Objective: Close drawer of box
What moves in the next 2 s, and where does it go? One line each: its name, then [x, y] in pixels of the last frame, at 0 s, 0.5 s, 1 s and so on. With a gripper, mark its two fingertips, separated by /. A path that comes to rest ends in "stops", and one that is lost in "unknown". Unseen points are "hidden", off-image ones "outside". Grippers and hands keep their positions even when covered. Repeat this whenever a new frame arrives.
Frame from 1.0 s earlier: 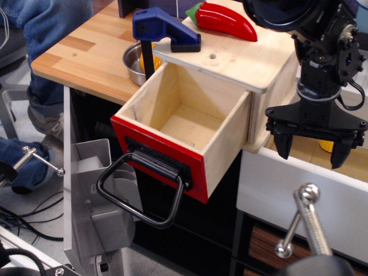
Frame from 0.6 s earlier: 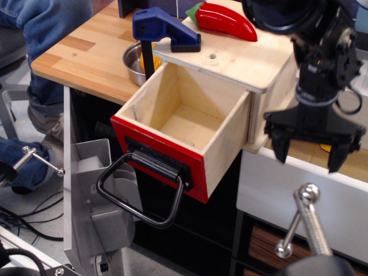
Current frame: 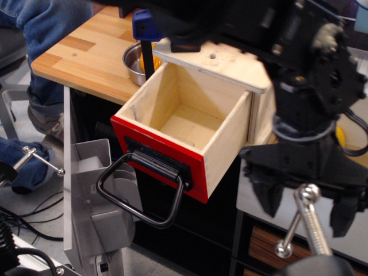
black robot gripper: [271, 217]/[338, 236] [178, 224]/[239, 252] [113, 179]/[156, 206] [100, 152]/[138, 174] [116, 148]/[156, 166]

